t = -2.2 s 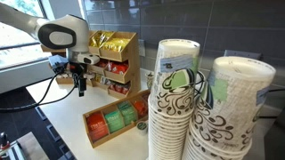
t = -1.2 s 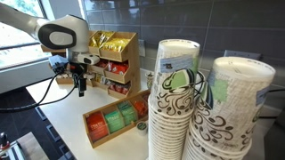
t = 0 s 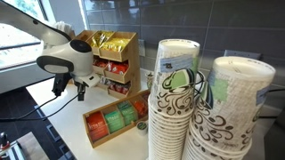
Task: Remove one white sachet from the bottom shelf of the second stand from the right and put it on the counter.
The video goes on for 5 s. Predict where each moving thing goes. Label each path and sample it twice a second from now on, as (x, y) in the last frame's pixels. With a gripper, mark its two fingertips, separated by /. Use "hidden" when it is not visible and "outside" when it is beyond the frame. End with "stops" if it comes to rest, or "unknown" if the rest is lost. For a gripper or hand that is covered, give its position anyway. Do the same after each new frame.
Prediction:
gripper: (81, 100)/(82, 87) (81, 99)/(83, 86) (83, 93)/(88, 81) (86, 91)/(95, 81) (86, 92)/(95, 81) (87, 90)/(97, 80) (86, 86)/(97, 78) (87, 87)/(99, 81) (88, 85)/(101, 80) (96, 85)/(108, 80) (97, 83)/(109, 79)

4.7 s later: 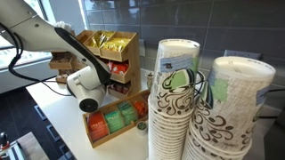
gripper: (97, 84)/(109, 80) (97, 83)/(109, 79) (100, 80)/(107, 78) (97, 81)/(109, 78) (102, 80)/(106, 79) (104, 79)/(104, 79) (101, 80)/(103, 80) (96, 83)/(103, 80) (99, 81)/(99, 81) (96, 81)/(97, 81) (92, 85)/(92, 85)

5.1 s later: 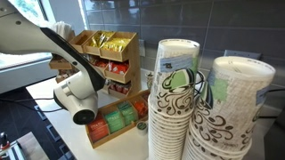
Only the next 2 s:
white sachet: (106, 88) (102, 91) (98, 95) stops
gripper: (90, 86)/(90, 86) (91, 91)/(94, 88) (89, 97)/(99, 90) stops

